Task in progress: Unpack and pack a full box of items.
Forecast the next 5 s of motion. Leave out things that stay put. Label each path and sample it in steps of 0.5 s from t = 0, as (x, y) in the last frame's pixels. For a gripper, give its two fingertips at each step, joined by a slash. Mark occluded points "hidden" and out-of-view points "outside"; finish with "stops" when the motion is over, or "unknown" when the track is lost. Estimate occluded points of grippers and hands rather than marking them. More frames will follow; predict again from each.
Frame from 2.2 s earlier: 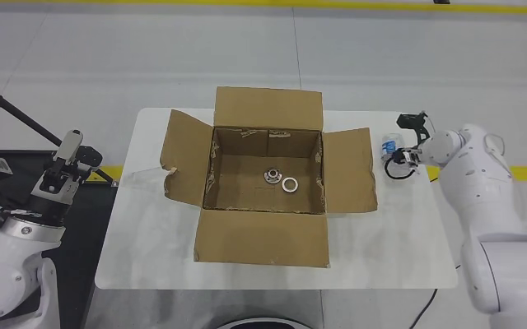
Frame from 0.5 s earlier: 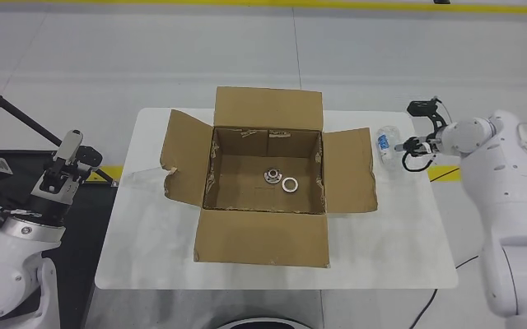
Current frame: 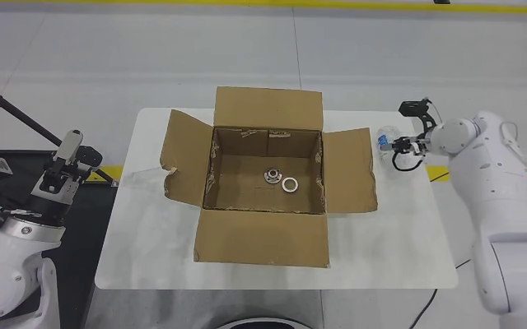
clear plastic bottle with blue label: (390, 146) (388, 147) (389, 145) (405, 123) (407, 95) (345, 126) (298, 150) (272, 170) (270, 182) stops
robot's left gripper: (88, 151)/(74, 133) (88, 151)/(74, 133) (88, 151)/(74, 133) (88, 151)/(74, 133) (88, 151)/(74, 133) (88, 151)/(74, 133) (88, 151)/(74, 133) (88, 151)/(74, 133) (88, 151)/(74, 133) (101, 158)/(94, 141) (146, 169)/(155, 163)
robot's right gripper: (379, 147)/(417, 145) (376, 155)/(406, 154) (386, 154)/(394, 154) (403, 132)/(409, 132) (411, 90)/(417, 88) (339, 138)/(346, 130) (300, 160)/(306, 151) (275, 176)/(279, 168) (270, 192)/(276, 178) (259, 200)/(278, 157) (271, 190)/(302, 139)

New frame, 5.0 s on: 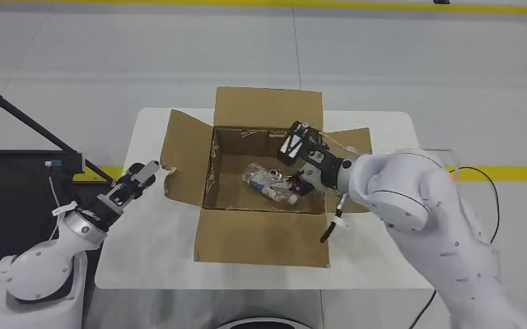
robot's left gripper: (146, 169)/(155, 163) (171, 174)/(188, 172) (183, 173)/(203, 174) (207, 173)/(231, 176) (221, 174)/(249, 175) (228, 177)/(258, 177) (228, 178)/(259, 178) (227, 177)/(257, 177) (183, 160)/(196, 151) (188, 216)/(194, 225) (194, 230)/(201, 238)
robot's right gripper: (271, 190)/(302, 139) (297, 176)/(336, 131) (319, 161)/(355, 125) (383, 147)/(387, 136) (385, 146)/(389, 142) (383, 144)/(387, 156) (361, 158)/(363, 166) (338, 162)/(333, 164) (302, 177)/(308, 172) (299, 184)/(303, 170) (299, 184)/(303, 170)

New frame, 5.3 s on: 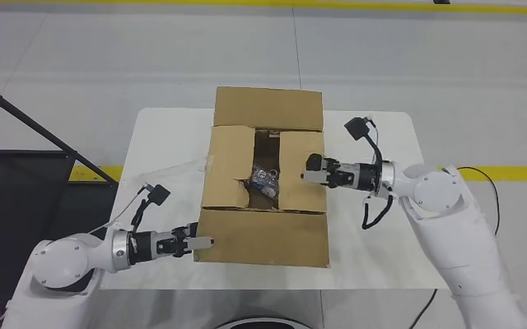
brown cardboard box: (266, 175) (266, 167) (266, 164) (266, 163) (266, 163) (266, 171) (266, 175) stops
robot's left gripper: (203, 232)/(211, 241) (207, 224)/(203, 227) (205, 201)/(191, 194) (209, 183)/(202, 166) (209, 181)/(209, 163) (212, 181)/(219, 167) (215, 180)/(225, 166) (215, 179)/(228, 165) (198, 165)/(203, 146) (180, 161)/(180, 139) (182, 188)/(172, 163)
robot's right gripper: (302, 176)/(308, 163) (330, 123)/(323, 122) (326, 91)/(330, 102) (318, 94)/(326, 111) (324, 88)/(319, 107) (345, 84)/(320, 109) (336, 121)/(319, 145) (320, 141)/(309, 164) (318, 146)/(310, 169) stops

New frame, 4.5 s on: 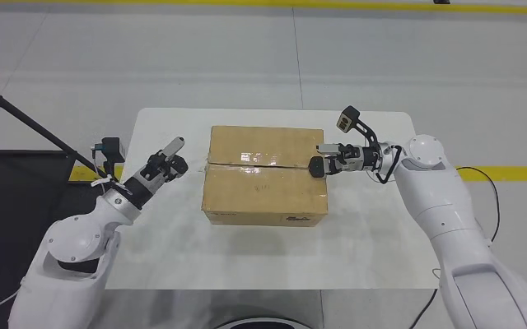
strip of clear packing tape: (161, 174) (161, 174) (161, 174) (151, 169) (131, 160) (125, 146) (140, 133) (174, 126) (215, 128) (234, 136) (246, 146)
robot's left gripper: (180, 161)/(180, 139) (182, 188)/(172, 163) (182, 181)/(162, 150) (167, 165)/(141, 136) (139, 154)/(108, 132) (138, 141)/(107, 118) (152, 130)/(126, 107) (187, 125)/(172, 100) (223, 127)/(224, 102) (245, 131)/(256, 107) (265, 136)/(281, 111)
robot's right gripper: (318, 146)/(310, 169) (318, 146)/(310, 169) (318, 146)/(310, 169) (318, 146)/(310, 169) (316, 145)/(307, 167) (343, 142)/(318, 160) (355, 144)/(326, 162) (363, 140)/(332, 160) (372, 136)/(338, 158) (379, 134)/(342, 157) (390, 136)/(351, 159)

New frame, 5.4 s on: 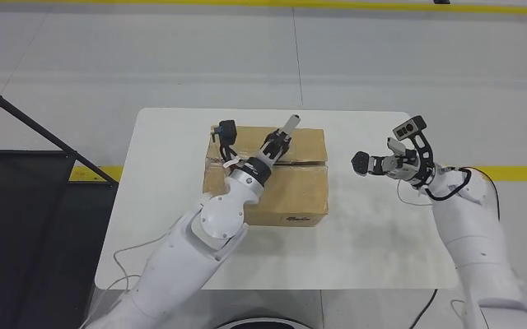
strip of clear packing tape: (255, 154) (260, 157) (265, 160) (267, 162) (267, 162) (267, 163) (267, 163) (267, 164) (267, 166) stops
robot's left gripper: (277, 140)/(296, 116) (284, 143)/(305, 119) (290, 143)/(312, 120) (299, 144)/(326, 124) (306, 141)/(335, 122) (251, 114)/(259, 92) (170, 146)/(158, 128) (182, 158)/(174, 144) (215, 157)/(214, 143) (256, 160)/(259, 139) (259, 160)/(269, 136)
robot's right gripper: (391, 138)/(351, 161) (399, 139)/(357, 162) (409, 138)/(364, 161) (434, 136)/(384, 158) (442, 141)/(391, 160) (416, 139)/(371, 157) (344, 140)/(320, 157) (293, 143)/(288, 163) (307, 144)/(299, 164) (309, 146)/(302, 166) (311, 145)/(303, 166)

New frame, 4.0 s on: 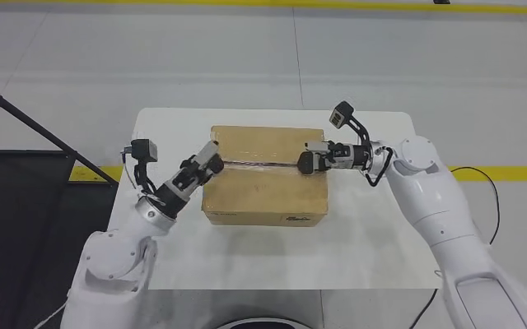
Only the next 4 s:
robot's left gripper: (215, 157)/(214, 143) (256, 160)/(259, 139) (259, 160)/(269, 136) (231, 157)/(234, 132) (198, 155)/(186, 129) (202, 159)/(193, 134) (206, 160)/(198, 135) (206, 161)/(198, 136) (191, 154)/(176, 130)
robot's right gripper: (307, 144)/(299, 164) (309, 146)/(302, 166) (311, 145)/(303, 166) (307, 145)/(300, 166) (310, 143)/(302, 163) (339, 147)/(323, 167) (347, 153)/(328, 172) (349, 152)/(328, 172) (390, 135)/(359, 155)

